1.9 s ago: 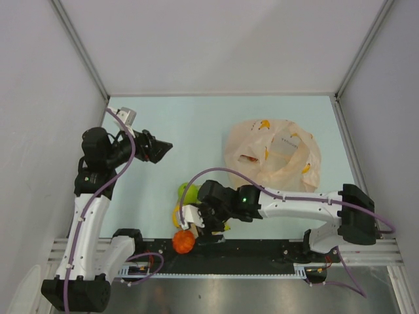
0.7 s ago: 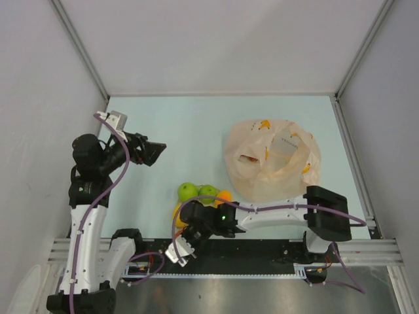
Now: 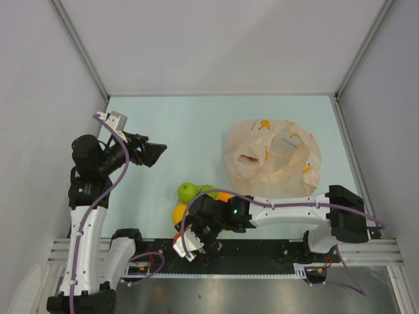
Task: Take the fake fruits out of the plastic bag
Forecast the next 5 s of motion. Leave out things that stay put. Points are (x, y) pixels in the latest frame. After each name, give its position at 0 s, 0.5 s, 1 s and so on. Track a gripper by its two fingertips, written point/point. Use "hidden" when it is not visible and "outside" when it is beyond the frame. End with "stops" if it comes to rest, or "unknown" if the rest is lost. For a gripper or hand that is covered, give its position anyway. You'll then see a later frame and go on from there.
red-orange round fake fruit: (183, 242) hidden hidden (211, 213) hidden (207, 216) (208, 216) (208, 216) (207, 214) (207, 209) (207, 209)
yellow fake banana: hidden hidden (212, 223) (212, 224) (206, 233) (205, 234) (202, 232) (202, 232) (201, 229) (201, 224) (202, 224)
robot's right gripper: (201, 251)/(184, 231) (188, 250)/(176, 240) (199, 237)/(190, 226) (209, 216)/(203, 205) (208, 224)/(202, 212) (209, 229)/(200, 205) (221, 255)/(209, 234) (212, 247)/(199, 227) (210, 247)/(196, 228) (210, 234)/(197, 215) (208, 218)/(198, 194)

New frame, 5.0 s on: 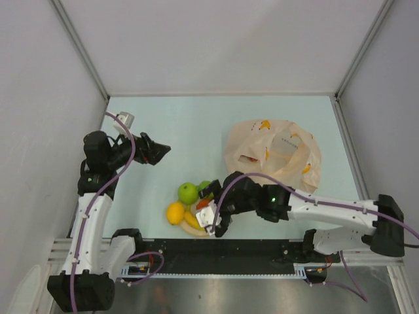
translucent peach plastic bag: (273, 160) (273, 162) (273, 162) (272, 159) (268, 150) (266, 145) (263, 145) (262, 139) stops
bunch of red fake grapes: (251, 159) hidden hidden hidden hidden (248, 153) (249, 154) (252, 146) (256, 141) (259, 147) (215, 175)
robot's left gripper: (154, 142)/(169, 146) (208, 146)/(214, 166) (275, 159)/(274, 184) (262, 164)/(265, 187) (257, 166)/(257, 166) (238, 148)/(238, 148) (240, 155)/(240, 155) (241, 156)/(241, 156) (242, 133)/(245, 137) (223, 107)/(239, 124) (165, 103)/(186, 122)
robot's right gripper: (208, 218)/(198, 194) (257, 183)/(262, 161) (290, 164)/(306, 147) (285, 158)/(299, 146) (278, 162)/(289, 155) (253, 160)/(265, 153) (239, 158)/(253, 147) (245, 141)/(246, 141) (260, 129)/(261, 129) (262, 147)/(262, 146) (214, 166)/(214, 166)

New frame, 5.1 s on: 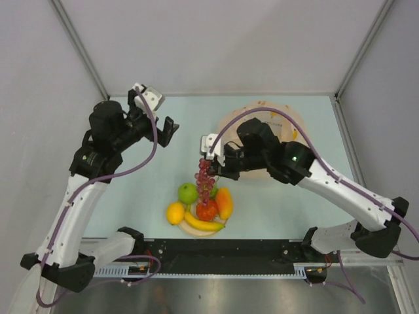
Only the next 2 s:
bunch of red fake grapes: (205, 181) (192, 211) (194, 207) (196, 203) (196, 203)
robot's left gripper: (156, 107)/(178, 124) (137, 123)/(161, 137) (137, 126)/(160, 140) (142, 130)/(163, 144) (144, 146)/(164, 155)
robot's right gripper: (208, 172)/(208, 171) (193, 206)/(193, 205) (194, 200)/(194, 196) (200, 190)/(208, 167) (239, 170)/(256, 151)

